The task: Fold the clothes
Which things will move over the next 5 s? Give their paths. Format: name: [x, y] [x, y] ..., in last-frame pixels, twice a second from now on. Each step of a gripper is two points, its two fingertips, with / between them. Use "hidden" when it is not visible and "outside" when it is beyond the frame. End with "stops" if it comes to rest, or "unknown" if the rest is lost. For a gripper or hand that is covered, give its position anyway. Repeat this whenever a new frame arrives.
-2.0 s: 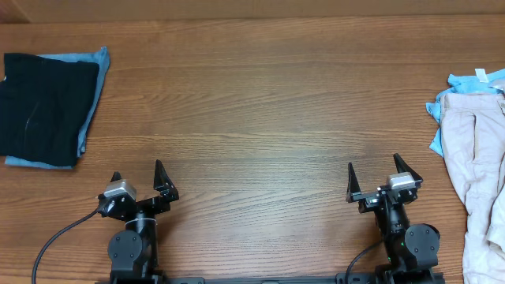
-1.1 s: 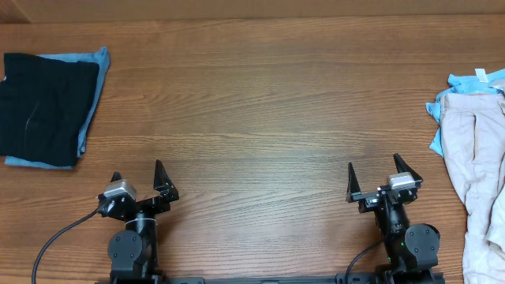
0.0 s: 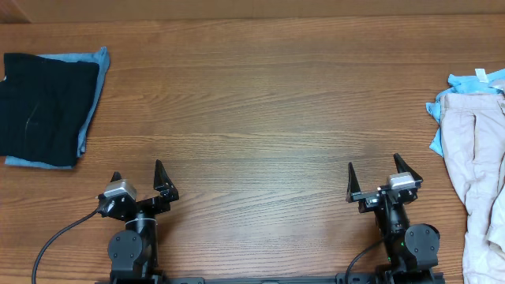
robot's right gripper: [350, 164]/[394, 155] [377, 149]/[428, 144] [414, 41]/[473, 37] [434, 65]/[470, 80] [448, 93]/[450, 94] [435, 95]/[463, 112] [436, 98]/[457, 111] [451, 101]/[452, 102] [449, 93]/[460, 101] [448, 90]/[462, 99] [448, 96]/[456, 100]

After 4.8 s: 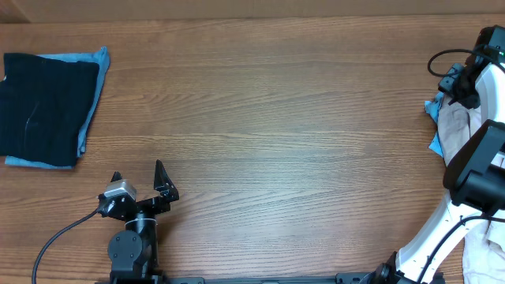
beige shorts: [484, 177] [484, 177] [370, 127] [291, 115] [269, 121] [269, 121] [269, 121] [269, 121] [273, 121] [277, 124] [280, 127]
robot's left gripper: [120, 174]/[157, 162] [120, 174]/[157, 162] [120, 174]/[157, 162] [120, 174]/[157, 162] [120, 174]/[157, 162] [128, 176]/[166, 166] [176, 126]/[208, 111] [168, 148]/[201, 132] [178, 157]/[209, 141] [176, 159]/[205, 144] [200, 161]/[210, 156]
robot's right gripper: [448, 90]/[462, 98] [454, 97]/[454, 97] [396, 20]/[396, 20] [199, 112]/[220, 104] [343, 60]/[372, 66] [370, 110]/[373, 112] [366, 137]/[366, 137] [362, 143]/[370, 146] [377, 147]/[377, 147] [390, 154]/[390, 154] [391, 157]/[391, 157]

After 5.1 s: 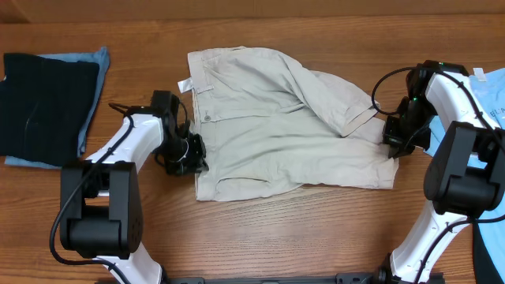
beige shorts: [280, 127] [282, 132] [282, 133] [282, 133] [282, 133] [283, 133] [286, 131] [290, 127] [294, 125] stops
robot's left gripper: [205, 169]/[207, 168] [195, 191]/[214, 181] [199, 110]/[224, 103] [210, 128]/[235, 123] [207, 130]/[234, 125] [206, 132]/[233, 126] [205, 132]/[232, 127] [204, 129]/[231, 125] [202, 99]/[219, 97] [195, 104]/[216, 101] [194, 100]/[216, 98]
robot's right gripper: [391, 158]/[392, 158] [388, 150]/[416, 159] [363, 101]/[379, 110] [334, 107]/[348, 112] [334, 107]/[353, 109] [338, 115]/[338, 115] [361, 48]/[362, 48] [368, 24]/[380, 23] [377, 65]/[377, 65] [371, 102]/[371, 102] [376, 113]/[376, 113]

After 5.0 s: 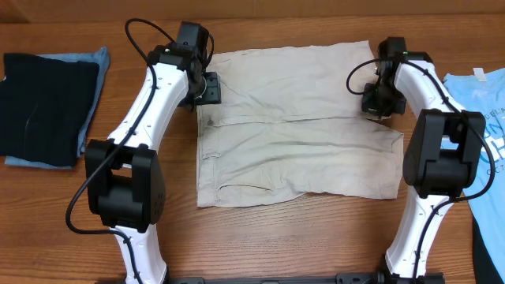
robot's left gripper: [194, 100]/[216, 98] [171, 117]/[200, 112] [177, 170]/[216, 157] [202, 164]/[234, 153] [231, 148]/[248, 147] [197, 143]/[225, 140] [185, 147]/[223, 145] [185, 148]/[223, 145] [186, 149]/[223, 143] [178, 151]/[214, 140] [197, 149]/[209, 143]
robot's right gripper: [376, 113]/[376, 113] [390, 81]/[414, 89] [402, 141]/[430, 158] [395, 164]/[410, 178] [393, 132]/[400, 137] [390, 136]/[394, 139] [400, 105]/[400, 105] [402, 129]/[414, 141] [391, 172]/[402, 182] [396, 177]/[396, 177] [398, 175]/[398, 175]

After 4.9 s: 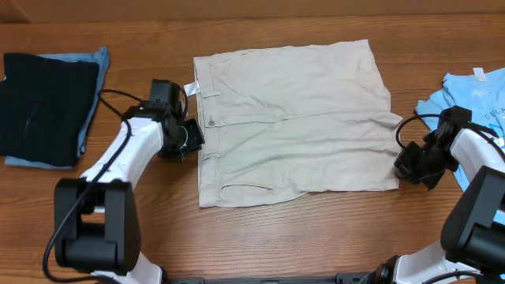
robot's left gripper: [194, 149]/[198, 147] [201, 149]/[214, 144] [207, 153]/[221, 147] [209, 163]/[221, 156] [207, 164]/[207, 164] [199, 167]/[202, 166] [199, 167]/[202, 166] [199, 166]/[202, 165] [199, 166]/[202, 165] [200, 161]/[200, 161] [177, 136]/[206, 124]
robot's right gripper: [398, 175]/[398, 176] [398, 175]/[398, 175] [398, 175]/[398, 175] [398, 175]/[398, 175] [398, 175]/[398, 175] [385, 160]/[394, 168] [384, 152]/[385, 153] [383, 145]/[393, 150] [393, 162]/[393, 162] [400, 158]/[400, 158] [409, 132]/[421, 143]

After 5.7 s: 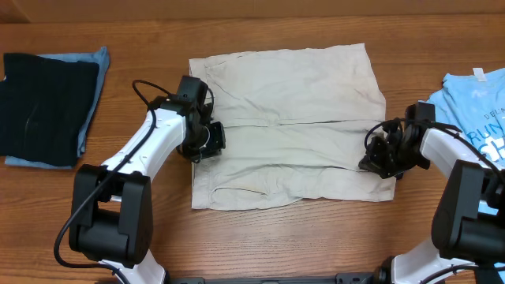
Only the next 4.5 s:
robot's left gripper: [220, 153]/[220, 153] [211, 165]/[211, 165] [199, 161]/[199, 161] [188, 158]/[204, 152] [196, 181]/[211, 176] [196, 213]/[218, 204] [188, 201]/[209, 183] [200, 218]/[220, 189] [206, 213]/[212, 201] [211, 206]/[211, 205]
robot's right gripper: [362, 166]/[362, 166] [366, 167]/[366, 167] [377, 168]/[382, 172] [376, 187]/[399, 210] [386, 194]/[386, 195] [386, 194]/[386, 194] [386, 192]/[386, 192] stops

